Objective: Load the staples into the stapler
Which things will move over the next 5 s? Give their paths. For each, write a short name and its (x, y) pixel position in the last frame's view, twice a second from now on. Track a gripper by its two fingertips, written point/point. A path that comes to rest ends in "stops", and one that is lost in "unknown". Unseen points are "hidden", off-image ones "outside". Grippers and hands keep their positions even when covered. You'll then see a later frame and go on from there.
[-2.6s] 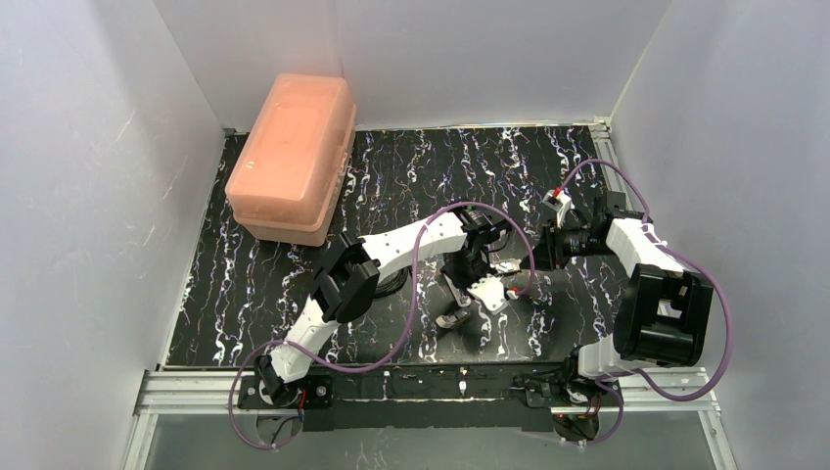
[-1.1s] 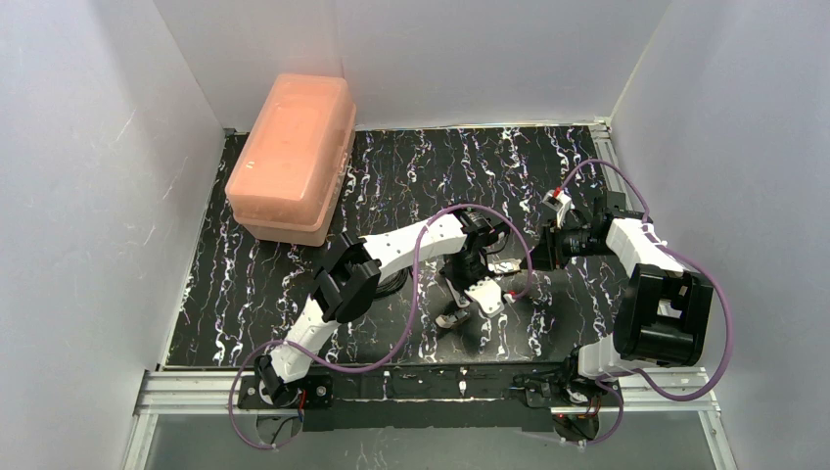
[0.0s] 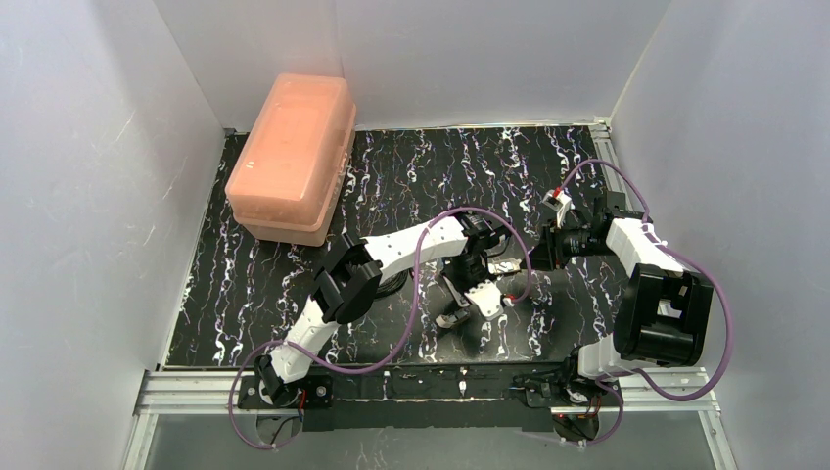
light blue and white stapler: (447, 278) (447, 278) (447, 278) (447, 278) (447, 278) (438, 279) (433, 282) stops
robot's left gripper: (462, 289)/(458, 291) (462, 289)/(458, 291) (465, 286)/(455, 293) (474, 244)/(461, 270) (430, 206)/(445, 227) (438, 241)/(451, 249) (436, 236)/(451, 245) (422, 225)/(438, 236) (417, 229)/(433, 243) (409, 243)/(421, 260) (402, 255)/(412, 273)
robot's right gripper: (520, 264)/(523, 262) (520, 264)/(523, 262) (520, 264)/(523, 262) (522, 259)/(527, 254) (482, 271)/(487, 259) (465, 291)/(469, 281) (461, 293)/(466, 282) (450, 295)/(457, 285) (449, 295)/(452, 289) (449, 291)/(452, 289) (452, 288)/(453, 287)

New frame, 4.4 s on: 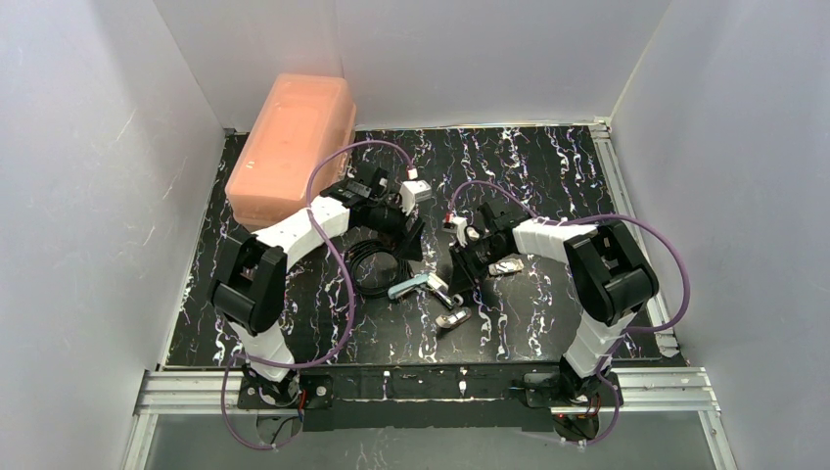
light blue and white stapler: (428, 288) (431, 286) (434, 282) (436, 280) (437, 280) (444, 283) (445, 284) (447, 284) (447, 282) (447, 277) (449, 266)
robot's left gripper: (409, 242)/(422, 258) (402, 254)/(413, 272) (400, 259)/(411, 277) (403, 264)/(410, 281) (407, 273)/(411, 282) (423, 276)/(427, 292) (439, 263)/(434, 291) (441, 265)/(434, 288) (439, 274)/(435, 285) (438, 273)/(436, 283) (436, 260)/(437, 269)
robot's right gripper: (449, 292)/(451, 289) (451, 288)/(453, 286) (452, 289)/(453, 287) (452, 288)/(453, 287) (452, 287)/(453, 287) (451, 287)/(453, 286) (450, 287)/(451, 286) (451, 289)/(452, 288) (453, 284)/(456, 283) (467, 257)/(475, 251) (470, 239)/(482, 238)

